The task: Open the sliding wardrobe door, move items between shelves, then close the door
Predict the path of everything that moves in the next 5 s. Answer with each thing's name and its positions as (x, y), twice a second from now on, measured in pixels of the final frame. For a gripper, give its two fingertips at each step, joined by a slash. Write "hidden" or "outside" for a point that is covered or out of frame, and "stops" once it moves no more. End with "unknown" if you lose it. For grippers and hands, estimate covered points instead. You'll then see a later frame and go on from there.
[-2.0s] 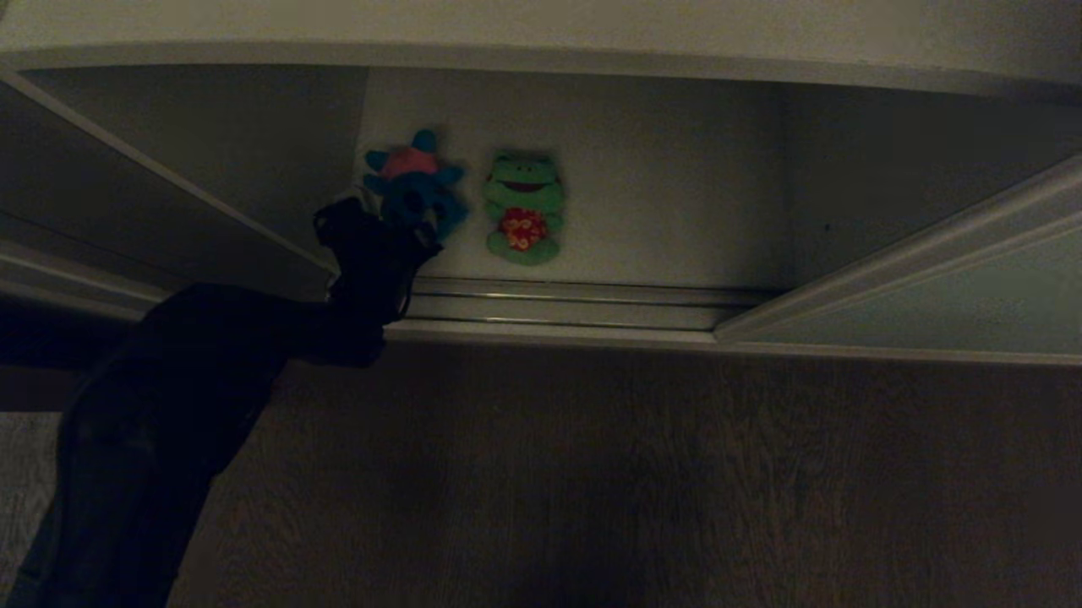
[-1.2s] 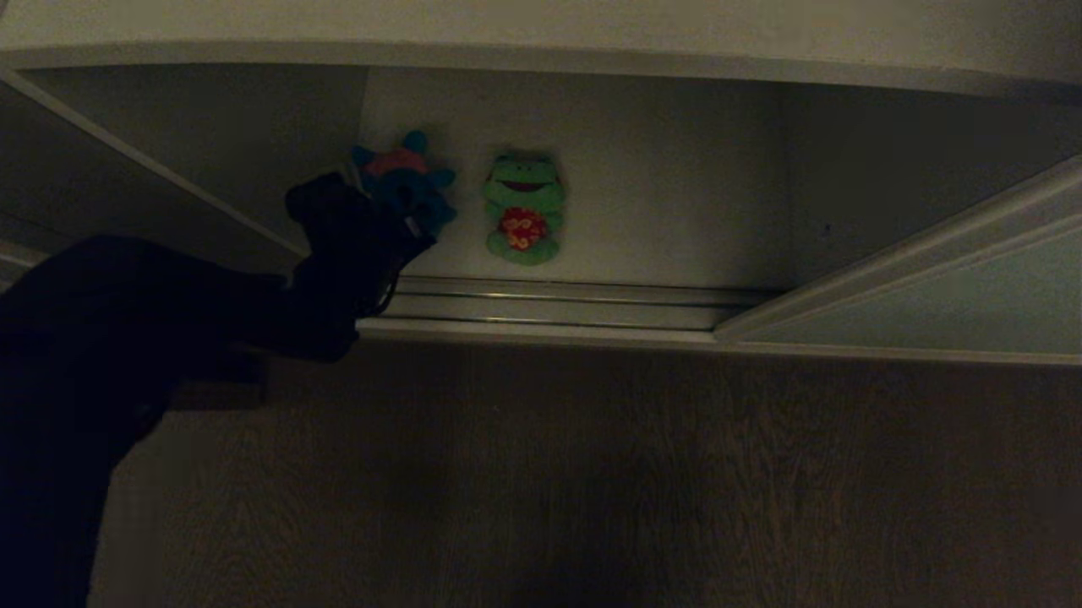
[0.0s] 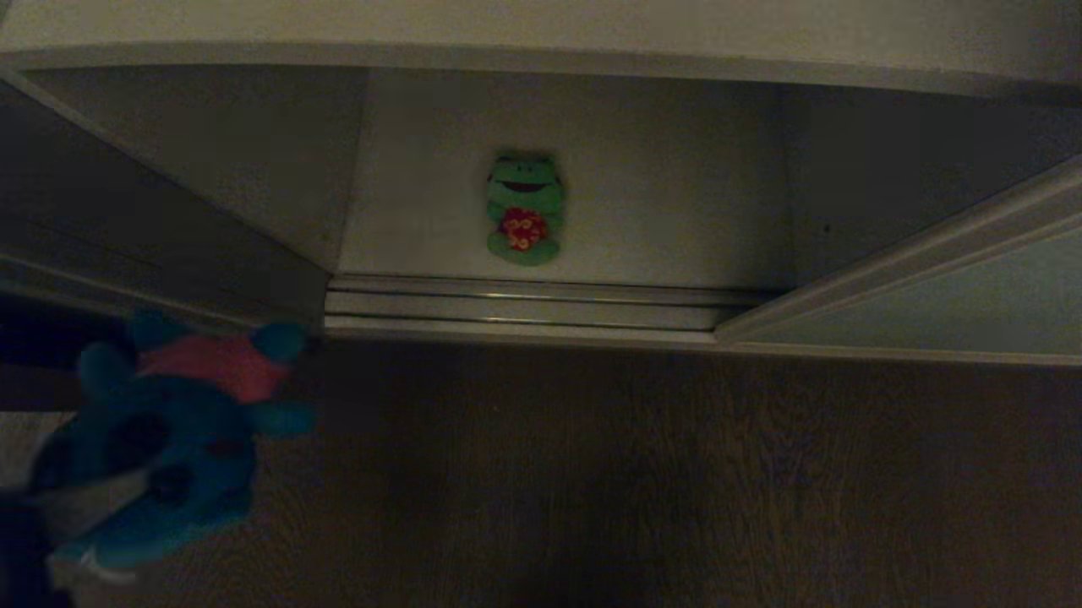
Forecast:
blue plush toy with pink shirt: (169, 436) (94, 536) (88, 580) (108, 576) (106, 574) stops
green frog plush toy: (526, 208) (526, 208) (526, 208) (526, 208) (527, 223) (529, 255) (532, 285) (533, 313) (534, 341) stops
robot's left gripper: (109, 464)/(129, 466) outside outside outside stops

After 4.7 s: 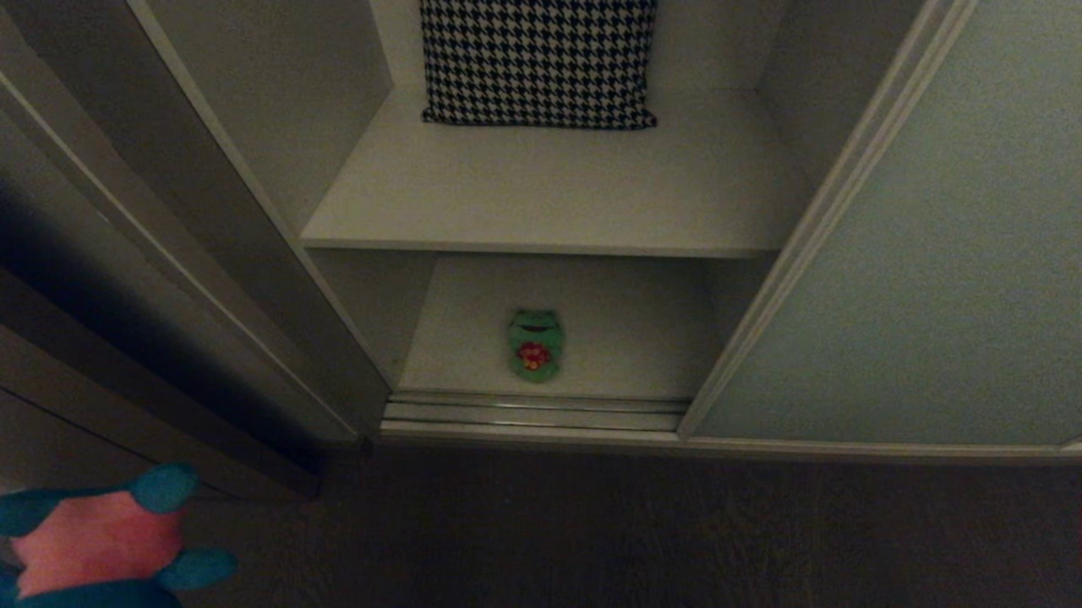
blue plush toy with pink shirt: (96, 573) (101, 574) (172, 389) (248, 191) (329, 64) (393, 118) (402, 144) (395, 125) (412, 152) (405, 158) (390, 157)
robot's left gripper: outside outside outside (52, 136)/(74, 136) (329, 99)/(341, 99) (385, 158)/(395, 156) (391, 175)/(400, 172) (382, 149)/(391, 147) (370, 152)/(407, 143) (339, 119)/(397, 103) (304, 80)/(349, 72)

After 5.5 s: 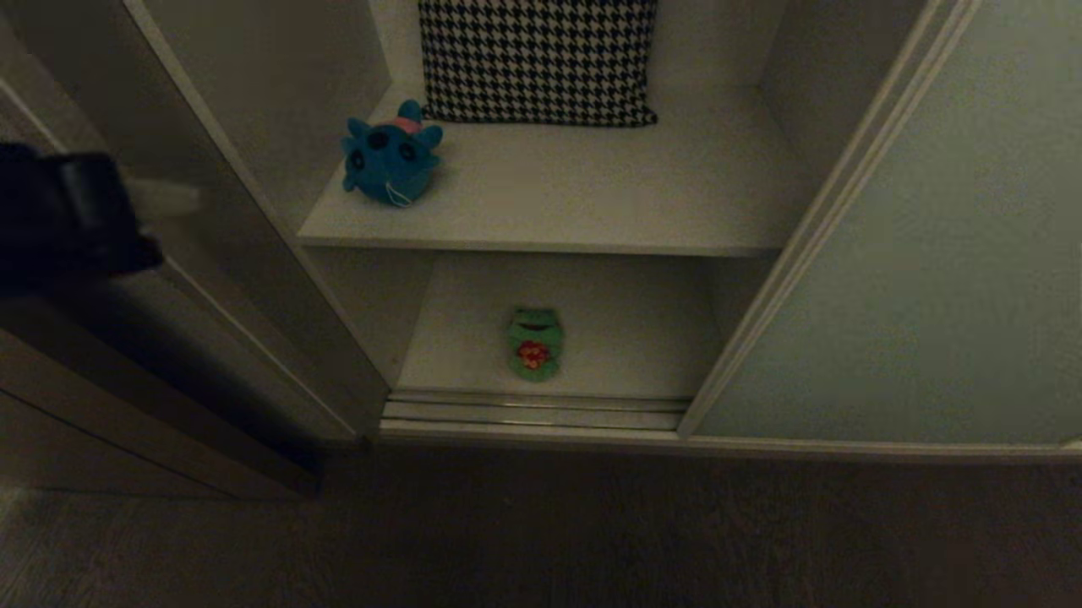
blue plush toy with pink shirt: (390, 157) (394, 159) (394, 159) (394, 159) (380, 135) (349, 83) (304, 25) hidden hidden hidden hidden
green frog plush toy: (534, 345) (534, 345) (534, 345) (534, 345) (534, 331) (533, 302) (531, 274) (528, 241) (525, 208) (524, 197) (524, 196)
robot's left gripper: (186, 190)/(188, 189) (7, 605)/(9, 605) outside outside outside outside outside outside outside outside outside

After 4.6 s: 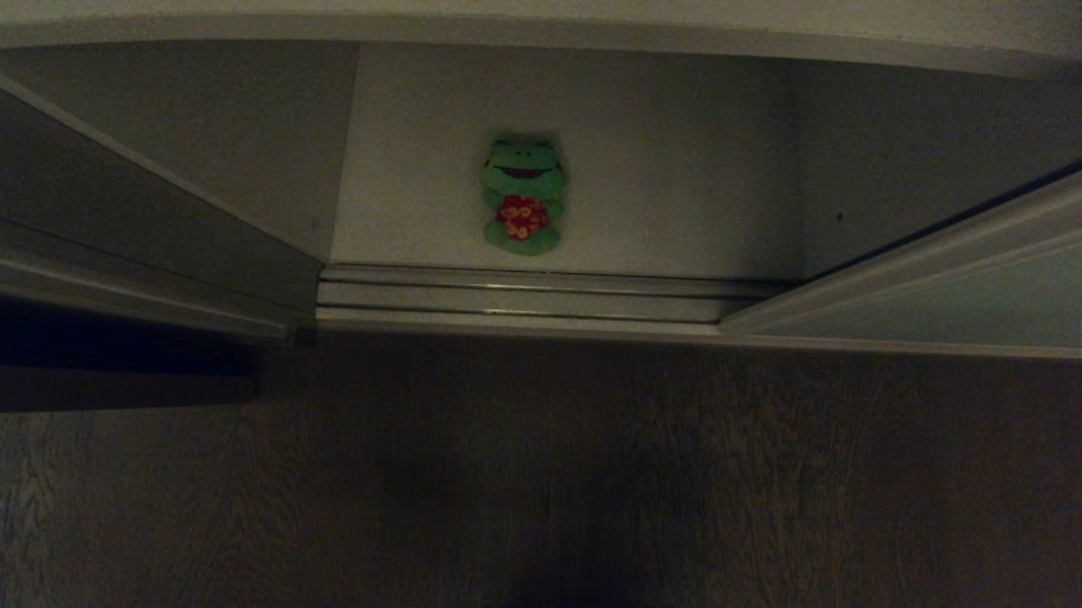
green frog plush toy: (524, 196) (524, 196) (524, 196) (524, 196) (524, 196) (524, 196) (524, 195) (523, 193) (524, 193) (521, 186) (500, 190)
robot's left gripper: outside outside (283, 453)/(284, 454) (407, 328)/(411, 327) (448, 257)/(486, 242) (485, 254)/(535, 236) (487, 237)/(545, 231) (487, 221)/(548, 219) (500, 220)/(529, 218) (513, 216)/(520, 216) (492, 212)/(500, 212)

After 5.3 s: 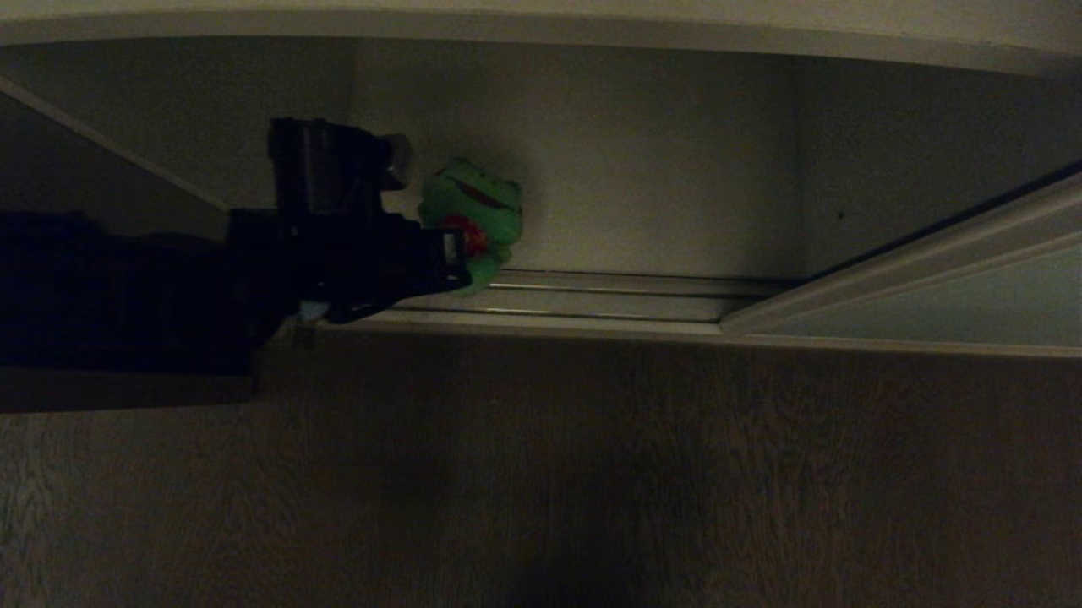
blue plush toy with pink shirt: hidden hidden hidden hidden hidden hidden hidden (285, 8) (337, 66) (372, 121) (389, 152)
green frog plush toy: (467, 225) (275, 343) (95, 519) (111, 570) stops
robot's left gripper: (443, 246)/(452, 246) (238, 365)/(252, 366) outside outside outside stops

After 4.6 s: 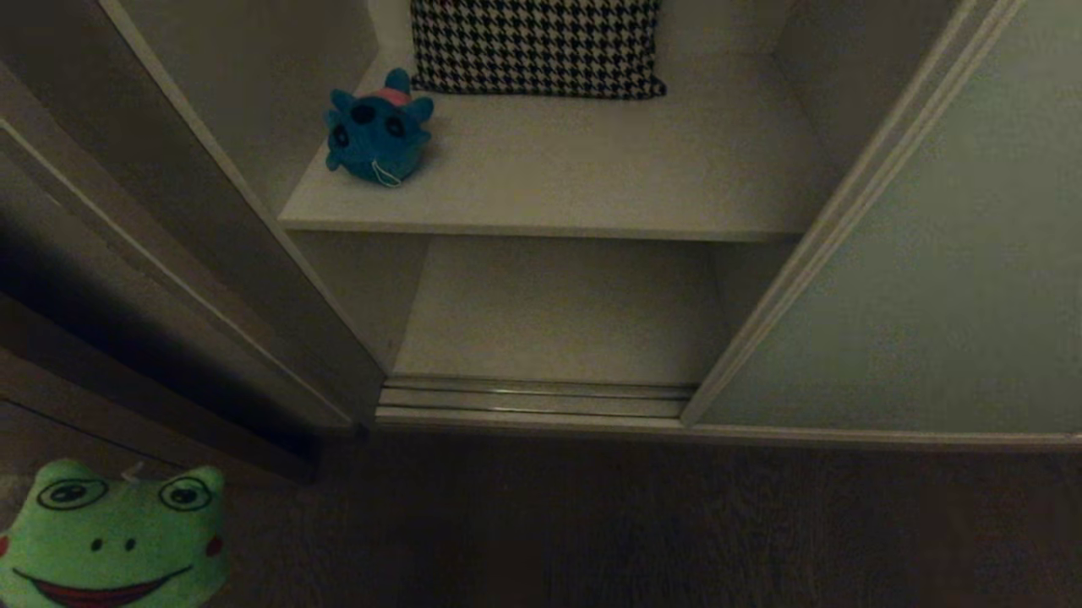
blue plush toy with pink shirt: (379, 132) (390, 153) (394, 159) (394, 159) (394, 159) (394, 159) (394, 159) (394, 159) (394, 159) (394, 159) hidden
green frog plush toy: (110, 579) (109, 578) (102, 565) (69, 414) (205, 93) (374, 131) (498, 159) stops
robot's left gripper: outside outside outside outside (183, 95)/(195, 96) (433, 156)/(441, 154) (476, 174)/(485, 172) (485, 164)/(493, 162) (485, 173)/(492, 172) (466, 169)/(504, 163) (436, 113)/(488, 101)

